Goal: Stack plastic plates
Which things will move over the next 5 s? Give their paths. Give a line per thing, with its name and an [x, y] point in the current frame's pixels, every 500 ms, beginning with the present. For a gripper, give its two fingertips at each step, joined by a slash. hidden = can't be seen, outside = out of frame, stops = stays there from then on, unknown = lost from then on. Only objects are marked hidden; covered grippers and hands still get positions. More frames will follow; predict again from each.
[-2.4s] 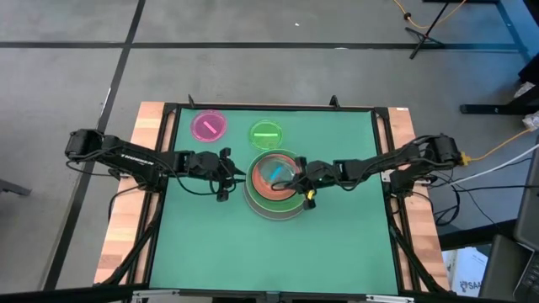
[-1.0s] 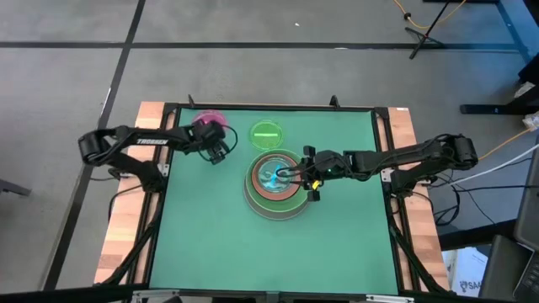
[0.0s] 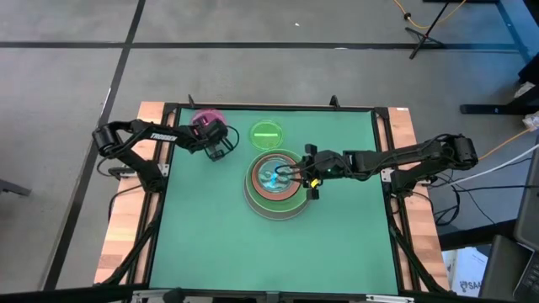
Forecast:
translucent pink plate: [209, 125] [228, 138] [248, 155] [266, 174] [270, 178] [272, 182] [274, 178] stops
robot's left gripper: [215, 138]/[215, 138] [224, 141]/[224, 141] [244, 169]/[244, 169] [255, 189]/[255, 189] [260, 192]/[260, 192] [261, 192]/[259, 196] [252, 175]/[251, 181] [244, 144]/[245, 150] [241, 132]/[245, 139] [245, 130]/[250, 135] [248, 135]/[253, 139]
robot's right gripper: [291, 179]/[291, 169] [298, 178]/[298, 168] [304, 179]/[305, 170] [312, 172]/[313, 162] [321, 173]/[324, 164] [320, 171]/[323, 162] [320, 169]/[324, 161] [321, 165]/[325, 156] [321, 164]/[325, 155] stops

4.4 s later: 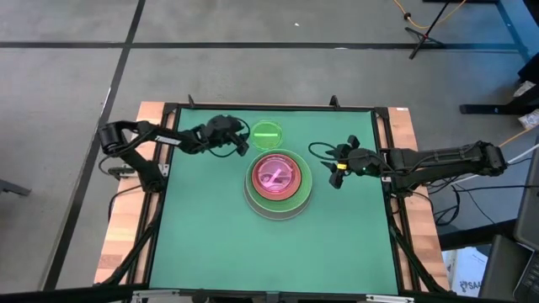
translucent green plate: [266, 135] [266, 135] [266, 135] [261, 139] [260, 139] [260, 139] [260, 137] [259, 134] [258, 130] [264, 138] [271, 160]
robot's left gripper: [245, 128]/[250, 134] [249, 136]/[253, 140] [251, 132]/[256, 136] [252, 132]/[257, 135] [239, 130]/[244, 134] [242, 135]/[247, 138] [244, 137]/[247, 139] [245, 133]/[246, 133] [246, 118]/[246, 118] [249, 114]/[249, 114] [264, 146]/[264, 146]

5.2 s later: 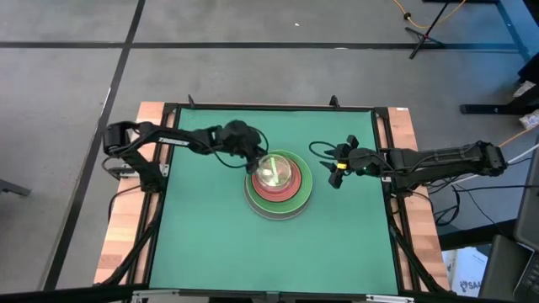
robot's left gripper: [267, 153]/[267, 153] [268, 154]/[268, 155] [266, 149]/[267, 154] [260, 140]/[261, 146] [256, 142]/[257, 148] [231, 145]/[232, 152] [219, 157]/[219, 158] [213, 158]/[213, 159] stops
robot's right gripper: [320, 162]/[325, 153] [320, 161]/[324, 153] [320, 162]/[324, 154] [317, 159]/[321, 149] [321, 148]/[325, 139] [336, 145]/[336, 144] [333, 152]/[333, 152] [337, 150]/[337, 150] [337, 150]/[337, 150] [342, 152]/[342, 152] [340, 153]/[341, 153]

